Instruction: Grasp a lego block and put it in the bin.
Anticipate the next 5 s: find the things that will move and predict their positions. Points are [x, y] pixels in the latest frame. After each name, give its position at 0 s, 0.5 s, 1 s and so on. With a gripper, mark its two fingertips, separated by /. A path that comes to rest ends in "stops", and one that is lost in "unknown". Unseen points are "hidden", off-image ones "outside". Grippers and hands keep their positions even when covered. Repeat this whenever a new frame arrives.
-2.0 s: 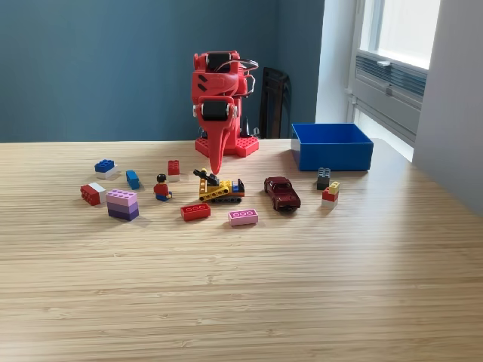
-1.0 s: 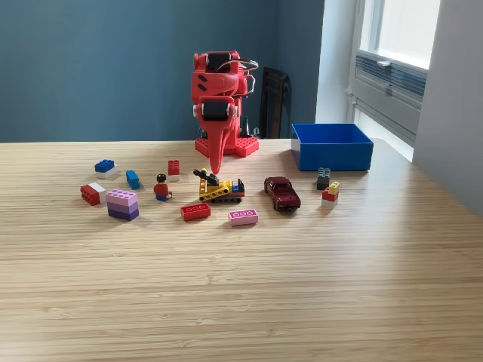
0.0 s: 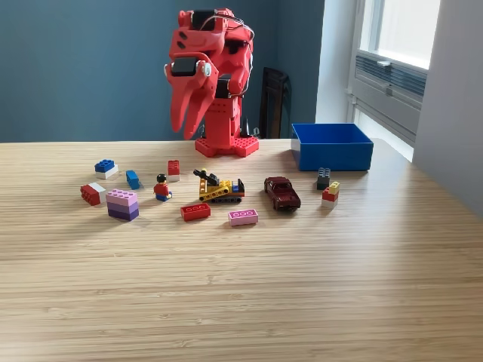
purple and pink lego stack: [122, 204] [122, 204] [122, 204] [122, 204] [133, 200] [141, 186] [200, 118] [297, 102] [325, 111] [315, 141] hidden
gripper: [187, 141]/[179, 136] [142, 143]/[125, 138] [134, 181]/[109, 182] [137, 207]/[106, 214] [138, 213]/[131, 215] [146, 199]/[140, 201] [199, 123]/[195, 123] [311, 113]/[314, 115] [322, 109]/[327, 111] [313, 116]/[330, 123] [326, 110]/[339, 114]

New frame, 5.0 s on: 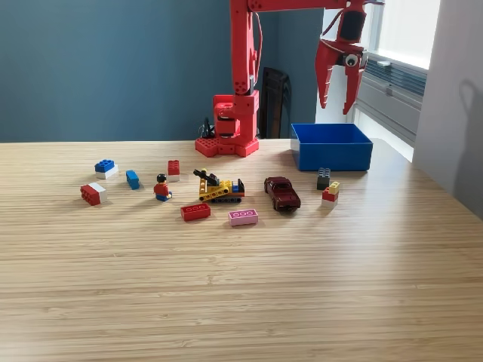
red and white lego block: [94, 194] [94, 194] [94, 194] [94, 194] [94, 194] [94, 194] [94, 194] [94, 194] [94, 194] [97, 192] [125, 157]
gripper: [326, 110]/[339, 114] [322, 115]/[322, 115] [269, 126]/[269, 126] [254, 133]/[254, 133] [234, 146]/[234, 146] [156, 152]/[156, 152] [106, 159]/[103, 159] [103, 178]/[78, 181] [104, 195]/[79, 202] [105, 196]/[95, 199] [105, 173]/[95, 175]

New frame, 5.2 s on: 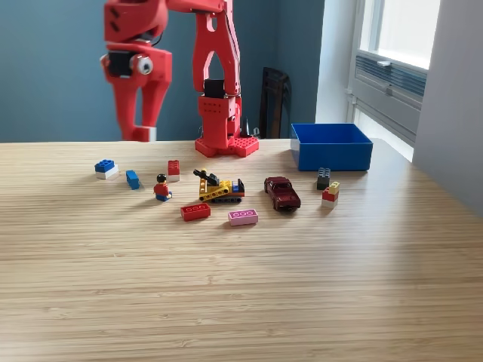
red and white lego block: [143, 134] [289, 115] [318, 116] [317, 131] [317, 142] stops
gripper: [141, 142]/[132, 143] [288, 120]/[290, 122] [315, 114]/[322, 116] [314, 113]/[337, 118] [311, 116]/[311, 117] [254, 124]/[254, 124] [221, 135]/[221, 135] [200, 140]/[200, 140] [175, 145]/[175, 145] [137, 143]/[137, 143] [151, 150]/[151, 150]

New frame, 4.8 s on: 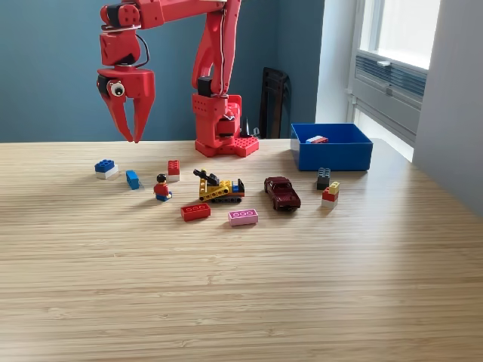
red and white lego block: [174, 170] [174, 170] [174, 170] [174, 170] [174, 170] [175, 169] [175, 161] [201, 140] [274, 121] [321, 111] hidden
gripper: [134, 144]/[134, 144] [167, 156]/[166, 156] [171, 159]/[158, 170] [190, 165]/[183, 180] [180, 168]/[171, 182] [177, 172]/[169, 183] [175, 171]/[168, 178] [180, 137]/[173, 142] [281, 129]/[285, 133] [313, 116]/[326, 120] [310, 117]/[332, 122]

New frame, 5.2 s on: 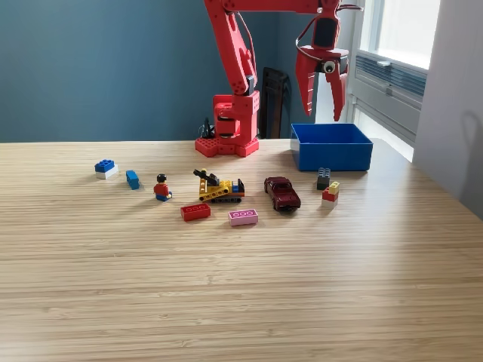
dark green lego block: [324, 179] [324, 179] [324, 179] [324, 179] [324, 179] [324, 179] [323, 179] [321, 179] [322, 178] [324, 173] [333, 146]
gripper: [311, 117]/[330, 122] [294, 120]/[299, 122] [275, 131]/[278, 134] [276, 143]/[279, 145] [272, 144]/[274, 146] [290, 146]/[301, 149] [305, 148]/[329, 149] [300, 173]/[324, 179] [308, 184]/[330, 191] [325, 184]/[331, 186] [331, 156]/[336, 158]

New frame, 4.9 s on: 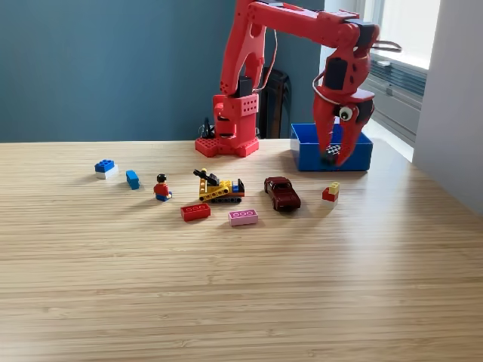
dark green lego block: [331, 155] [343, 107] [334, 104] [334, 142] stops
gripper: [328, 164]/[334, 166] [340, 113]/[346, 114] [331, 110]/[336, 111] [325, 114]/[340, 117] [316, 130]/[320, 131] [291, 139]/[294, 141] [293, 140]/[296, 142] [298, 139]/[301, 141] [301, 141]/[307, 143] [262, 171]/[267, 178] [232, 175]/[234, 187]

